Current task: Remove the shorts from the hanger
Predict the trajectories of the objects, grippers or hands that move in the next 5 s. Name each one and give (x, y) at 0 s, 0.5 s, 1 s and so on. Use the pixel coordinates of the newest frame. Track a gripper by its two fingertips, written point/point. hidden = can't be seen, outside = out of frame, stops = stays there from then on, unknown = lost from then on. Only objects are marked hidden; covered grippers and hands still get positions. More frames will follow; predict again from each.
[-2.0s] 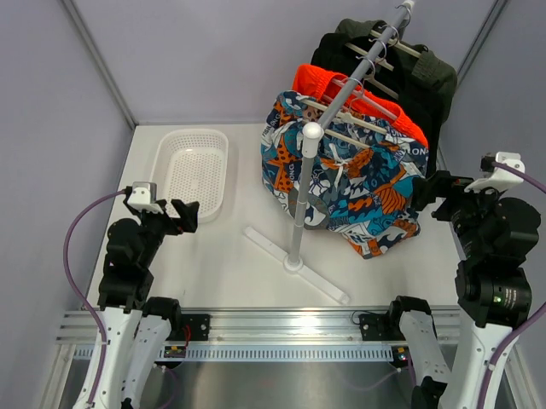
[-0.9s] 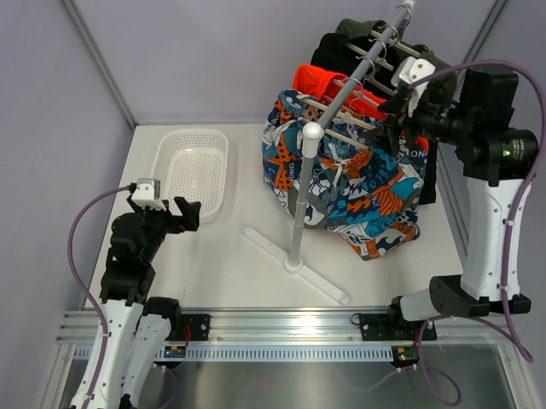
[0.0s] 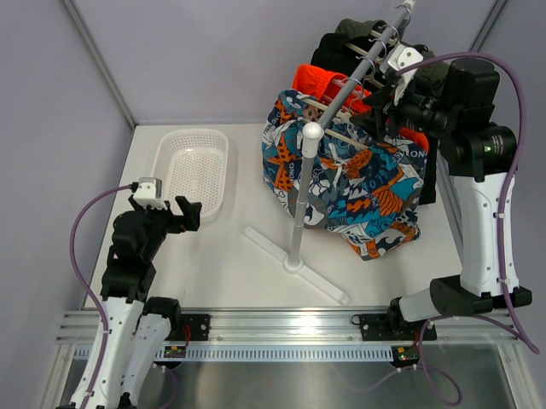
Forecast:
patterned blue and orange shorts: (346, 174) (346, 174) (346, 174) (346, 173) (350, 173) (358, 176) (375, 197) (393, 242) (396, 253) (397, 258) (405, 272)
cream plastic hanger: (345, 126) (345, 126) (345, 126) (347, 124) (355, 123) (364, 127) (385, 154) (396, 198) (394, 211) (395, 219) (394, 238)
robot's left gripper: (169, 202)/(199, 203) (169, 202)/(199, 203) (169, 202)/(200, 203) (170, 202)/(200, 203) (170, 202)/(200, 203) (170, 202)/(200, 203) (190, 203)/(214, 213) (195, 203)/(211, 220) (212, 199)/(222, 208) (297, 248)/(318, 269) (329, 228)/(360, 239)
robot's right gripper: (350, 119)/(362, 102) (340, 110)/(352, 98) (337, 100)/(347, 91) (339, 96)/(339, 95) (345, 97)/(345, 97) (362, 97)/(362, 97) (385, 124)/(385, 124) (394, 172)/(394, 172) (389, 185)/(389, 185) (389, 196)/(389, 196) (386, 218)/(386, 218)

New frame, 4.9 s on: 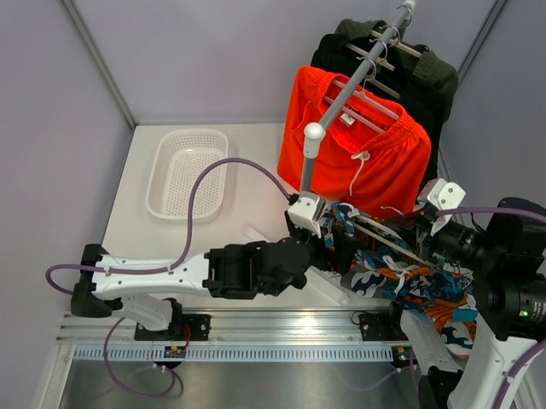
patterned blue and orange shorts: (404, 271) (409, 275) (409, 275) (396, 270) (395, 280) (396, 287) (395, 288) (394, 287) (397, 293) (401, 289) (403, 279)
cream plastic hanger: (393, 238) (395, 243) (391, 244) (378, 240) (374, 248) (379, 255) (379, 254) (377, 251) (381, 244) (384, 229) (403, 200)
robot's left gripper: (327, 229)/(357, 241) (336, 224)/(364, 231) (338, 220)/(342, 221) (314, 203)/(317, 204) (316, 207)/(319, 207) (329, 217)/(330, 218) (328, 216)/(329, 217) (325, 218)/(326, 218) (331, 224)/(332, 225) (343, 239)/(345, 240) (364, 256)/(365, 257)
robot's right gripper: (386, 218)/(386, 218) (387, 224)/(387, 224) (388, 228)/(388, 228) (387, 229)/(387, 229) (383, 242)/(383, 242) (377, 238)/(377, 238) (380, 232)/(380, 232) (383, 231)/(383, 231) (387, 225)/(387, 225) (393, 203)/(393, 203) (420, 167)/(420, 167)

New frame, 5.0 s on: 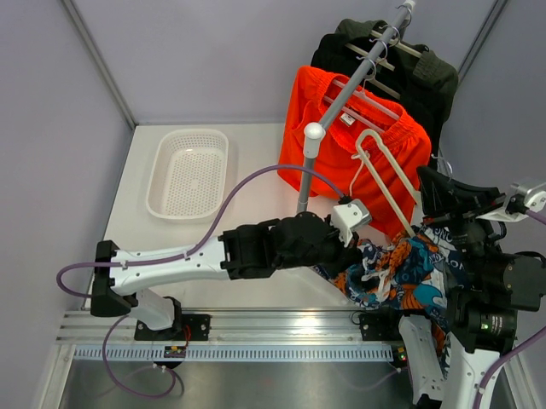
patterned blue and orange shorts: (403, 278) (391, 258) (385, 248) (393, 240) (401, 232) (406, 218) (399, 213) (389, 212) (372, 222) (365, 239) (370, 239)
cream plastic hanger: (404, 198) (423, 184) (422, 173) (423, 156) (431, 127) (437, 103) (440, 88) (449, 83) (449, 94) (433, 108) (433, 110)
robot's left gripper: (362, 255)/(363, 256) (327, 238)/(327, 239) (289, 234)/(290, 235) (315, 253)/(316, 255) (354, 255)/(355, 257) (360, 250)/(362, 252) (336, 244)/(337, 246) (328, 242)/(329, 243) (322, 228)/(323, 229) (337, 215)/(340, 217) (345, 202)/(364, 226)
robot's right gripper: (423, 164)/(423, 164) (451, 145)/(451, 145) (456, 132)/(456, 132) (458, 113)/(458, 113) (461, 91)/(461, 91) (476, 60)/(476, 60) (473, 47)/(473, 47) (491, 37)/(491, 37) (459, 60)/(459, 60) (438, 90)/(438, 90) (442, 80)/(442, 80)

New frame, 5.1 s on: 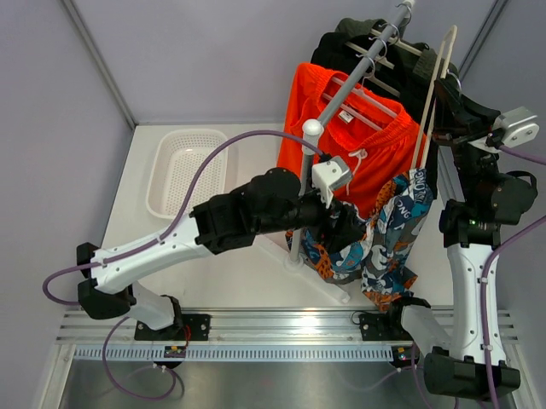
patterned blue and orange shorts: (371, 239) (378, 242) (385, 243) (363, 251) (312, 249) (233, 240) (230, 245) (243, 247) stops
cream plastic hanger: (433, 110) (433, 115) (432, 117) (435, 116) (437, 126) (428, 146) (406, 194) (393, 209) (378, 159) (368, 145) (363, 145)
robot's left gripper: (343, 207)/(363, 234) (370, 207)/(395, 240) (386, 220)/(392, 225) (351, 252)/(353, 255) (281, 233)/(283, 235) (211, 191)/(213, 192) (260, 221)/(264, 223) (243, 223)/(269, 242) (238, 244)/(259, 265) (235, 249)/(256, 268) (237, 249)/(258, 268)
robot's right gripper: (441, 79)/(441, 79) (441, 83)/(441, 83) (444, 84)/(444, 84) (456, 72)/(456, 72) (457, 87)/(457, 87) (442, 103)/(442, 103) (396, 162)/(396, 162) (374, 175)/(374, 175) (358, 111)/(358, 111) (342, 101)/(342, 101) (336, 106)/(336, 106)

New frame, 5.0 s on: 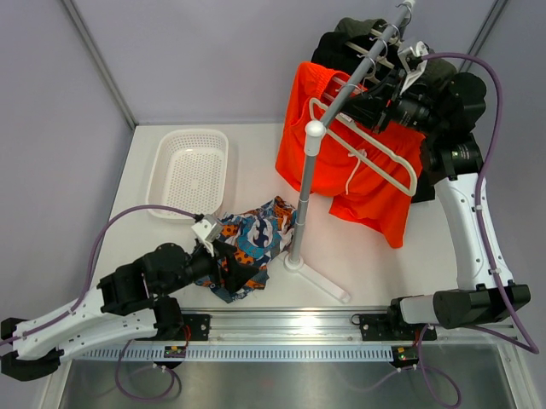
patterned blue and orange shorts: (243, 249) (243, 249) (243, 249) (243, 249) (243, 250) (235, 229) (216, 174) (204, 174) (193, 176) stops
cream plastic hanger: (363, 145) (350, 148) (340, 137) (344, 145) (337, 137) (343, 143) (339, 142) (342, 145) (343, 148) (341, 144) (338, 140)
robot's left gripper: (237, 249)/(258, 268) (241, 245)/(263, 264) (229, 241)/(255, 259) (231, 230)/(260, 245) (241, 249)/(259, 261) (247, 231)/(247, 231) (190, 140)/(190, 140) (173, 101)/(173, 100) (185, 155)/(192, 155) (182, 173)/(208, 168) (171, 153)/(200, 151)
robot's right gripper: (337, 105)/(337, 105) (327, 118)/(330, 110) (348, 146)/(370, 115) (375, 213)/(405, 184) (362, 240)/(387, 216) (357, 253)/(380, 228) (357, 254)/(381, 230) (358, 256)/(383, 232) (358, 256)/(383, 232) (361, 247)/(387, 225) (381, 213)/(414, 194)

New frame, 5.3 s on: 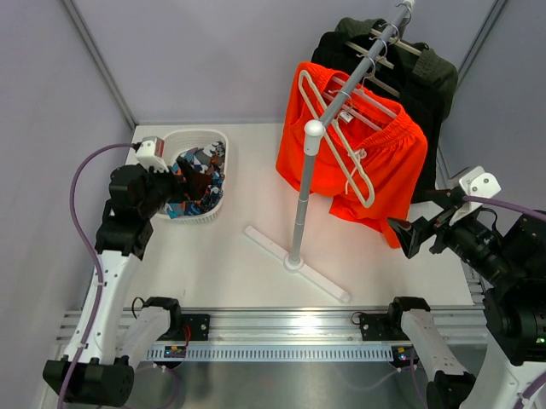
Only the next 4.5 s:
orange shorts: (353, 150) (354, 151) (353, 152) (351, 152) (349, 151) (349, 140) (364, 148) (387, 178) (403, 213) (415, 242)
pale plastic hanger: (359, 105) (359, 104) (359, 105) (359, 106) (360, 106) (364, 97) (382, 105) (409, 136) (431, 177) hidden
robot's left gripper: (182, 177)/(209, 176) (195, 202)/(218, 211) (197, 216)/(219, 227) (197, 220)/(219, 232) (198, 223)/(219, 235) (200, 226)/(220, 239) stops
robot's right gripper: (390, 215)/(426, 191) (382, 140)/(398, 121) (368, 117)/(382, 96) (365, 108)/(378, 89) (369, 106)/(371, 103) (372, 97)/(372, 96) (396, 102)/(397, 101) (420, 144)/(422, 143) (451, 187)/(453, 186) (459, 219)/(460, 218)

